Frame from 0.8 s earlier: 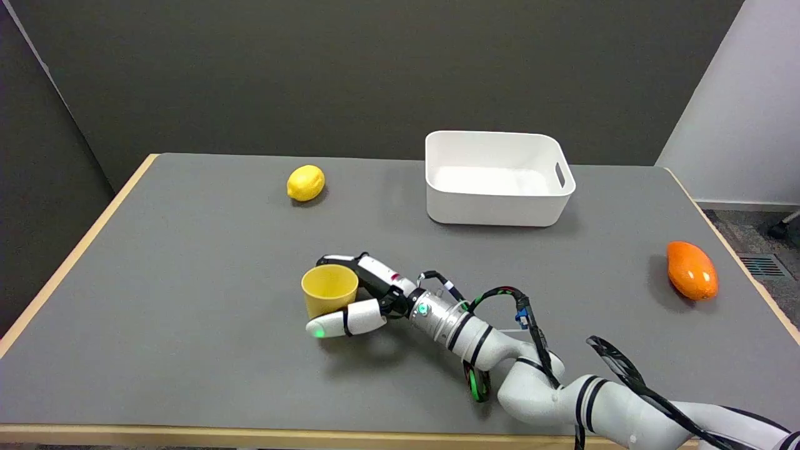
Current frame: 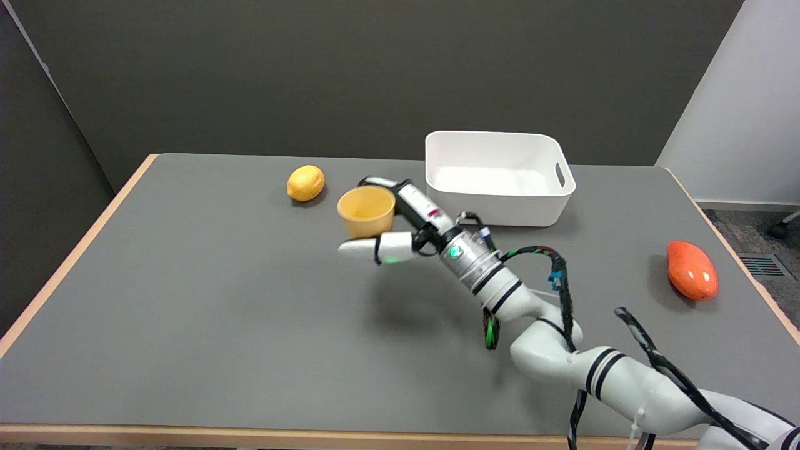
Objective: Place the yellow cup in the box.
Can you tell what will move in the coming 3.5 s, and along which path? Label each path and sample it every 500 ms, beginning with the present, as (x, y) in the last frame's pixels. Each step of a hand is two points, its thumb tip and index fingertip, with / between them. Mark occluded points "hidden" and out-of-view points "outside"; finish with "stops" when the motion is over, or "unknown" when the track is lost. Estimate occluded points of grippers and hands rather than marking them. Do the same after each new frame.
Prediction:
yellow cup: (366, 212) (419, 146) (458, 111) (476, 126) (490, 137) (490, 134) (458, 190) (454, 189)
white robot hand: (341, 249)/(360, 185) (389, 179)/(418, 121) (425, 138)/(458, 87) (446, 148)/(480, 105) (463, 152)/(499, 114) (465, 131)/(498, 90) (459, 132)/(492, 91) (469, 111)/(496, 74)

